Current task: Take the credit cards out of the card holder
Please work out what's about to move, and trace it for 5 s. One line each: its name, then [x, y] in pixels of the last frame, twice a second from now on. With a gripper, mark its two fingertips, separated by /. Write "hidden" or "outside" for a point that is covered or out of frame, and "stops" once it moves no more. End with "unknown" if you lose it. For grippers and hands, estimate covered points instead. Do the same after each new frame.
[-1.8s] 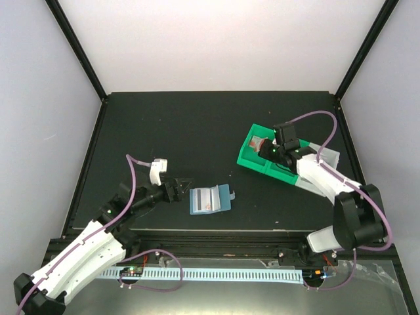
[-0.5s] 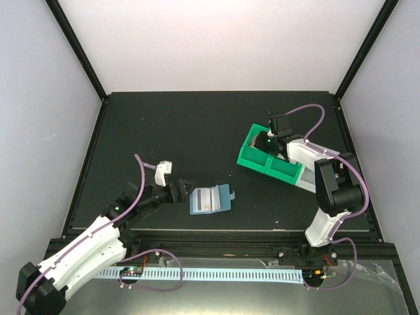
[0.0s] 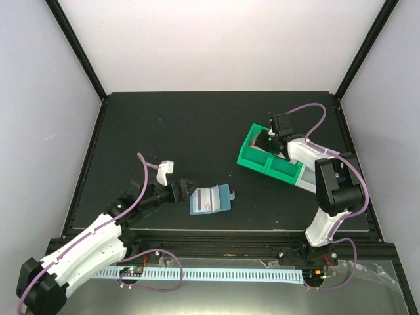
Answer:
robot's left gripper: [183, 184]/[198, 183] [185, 184]/[199, 183] [187, 183]/[201, 182] [187, 188]/[203, 186] [189, 191]/[205, 189] [189, 191]/[205, 189] [188, 192]/[204, 190] [187, 195]/[203, 193] [187, 192]/[203, 190] [180, 188]/[196, 187] [178, 198]/[193, 194]
robot's right gripper: [259, 142]/[259, 142] [261, 141]/[261, 141] [261, 140]/[264, 142] [263, 135]/[270, 139] [262, 135]/[262, 135] [268, 140]/[268, 140] [267, 134]/[269, 134] [252, 143]/[259, 144] [232, 164]/[238, 164] [214, 184]/[221, 183] [205, 194]/[211, 193]

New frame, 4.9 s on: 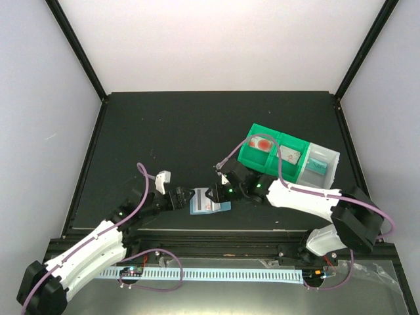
robot's left gripper: [179, 195]/[194, 192] [180, 198]/[193, 193] [184, 196]/[195, 191] [188, 197]/[200, 191] [193, 195]/[204, 189] [194, 197]/[205, 190] [198, 195]/[208, 189] [208, 194]/[217, 187] [203, 190]/[212, 184] [200, 193]/[211, 187] [199, 197]/[210, 190]
robot's right gripper: [206, 194]/[213, 193] [206, 197]/[212, 196] [210, 199]/[212, 199] [210, 199]/[210, 199] [209, 199]/[209, 199] [208, 200]/[208, 200] [210, 200]/[212, 200] [217, 194]/[221, 194] [215, 198]/[218, 199] stops

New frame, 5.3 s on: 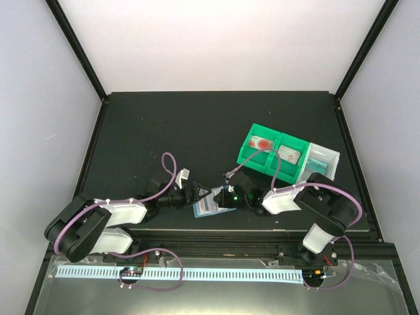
robot's left gripper: [200, 198]/[211, 191] [205, 196]/[215, 189] [209, 197]/[219, 190] [211, 197]/[221, 190] [209, 198]/[219, 192] [206, 197]/[215, 193] [207, 197]/[214, 193] [209, 196]/[215, 193] [212, 196]/[212, 196] stops
robot's right gripper: [214, 199]/[214, 199] [213, 199]/[213, 199] [212, 199]/[215, 200] [220, 196]/[224, 196] [228, 190]/[233, 190] [222, 192]/[226, 191] [223, 197]/[226, 197] stops

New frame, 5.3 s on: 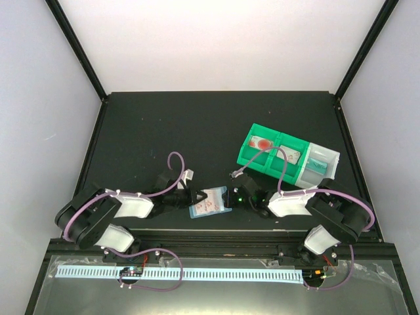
white card with pink blossoms: [211, 200] [205, 198] [202, 189] [204, 186] [208, 190] [207, 207] [209, 212] [209, 190] [208, 177] [207, 173] [209, 172]
robot's left gripper: [206, 196]/[206, 196] [199, 193]/[199, 193] [195, 183]/[195, 183] [197, 183]/[197, 183] [196, 186]/[199, 186] [195, 195]/[198, 201] [196, 205]/[197, 205] [197, 189]/[197, 189] [194, 176]/[194, 176] [192, 173]/[192, 173] [192, 173]/[192, 173]
robot's right gripper: [223, 196]/[223, 196] [224, 197]/[226, 197] [210, 197]/[216, 197] [207, 190]/[211, 191] [214, 193]/[214, 193] [214, 210]/[214, 210] [215, 214]/[215, 212] [218, 198]/[222, 192] [216, 184]/[218, 184] [215, 181]/[216, 181] [215, 180]/[215, 180]

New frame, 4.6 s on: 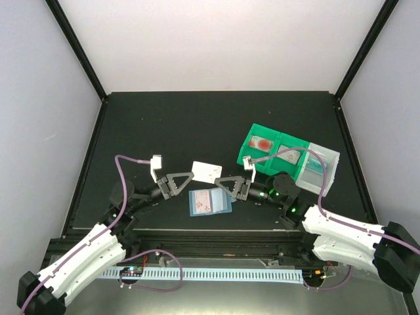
white card with pink blossoms: [207, 173] [210, 172] [227, 166] [257, 160] [279, 156] [285, 155] stops
robot's left gripper: [192, 173]/[192, 173] [192, 173]/[192, 173] [183, 175]/[192, 174] [173, 180]/[189, 182] [171, 183]/[188, 186] [170, 185]/[187, 187] [170, 186]/[187, 188] [170, 186]/[187, 188] [170, 185]/[188, 187] [172, 184]/[189, 186] [175, 187]/[191, 188]
robot's right gripper: [215, 181]/[216, 181] [215, 180]/[215, 180] [228, 171]/[228, 171] [256, 170]/[256, 170] [284, 160]/[284, 160] [292, 159]/[292, 159] [288, 152]/[288, 152] [285, 152]/[286, 152] [289, 152]/[291, 153] [294, 150]/[296, 151] [294, 149]/[299, 151]

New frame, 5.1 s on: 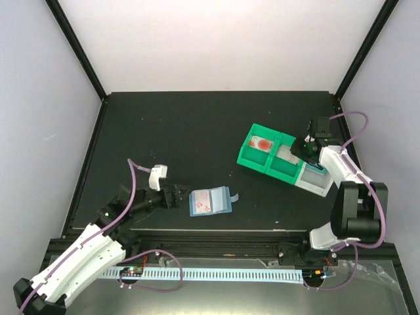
robot's left gripper: [176, 187]/[192, 188] [184, 195]/[199, 195] [188, 195]/[201, 194] [186, 196]/[200, 194] [187, 201]/[199, 199] [194, 201]/[194, 201] [194, 205]/[194, 205] [194, 205]/[194, 205] [193, 205]/[193, 205] [193, 205]/[193, 205] [195, 199]/[195, 199]
robot's right gripper: [293, 149]/[298, 152] [278, 156]/[285, 159] [247, 175]/[253, 176] [217, 193]/[223, 193] [209, 198]/[214, 198] [207, 200]/[211, 200] stops

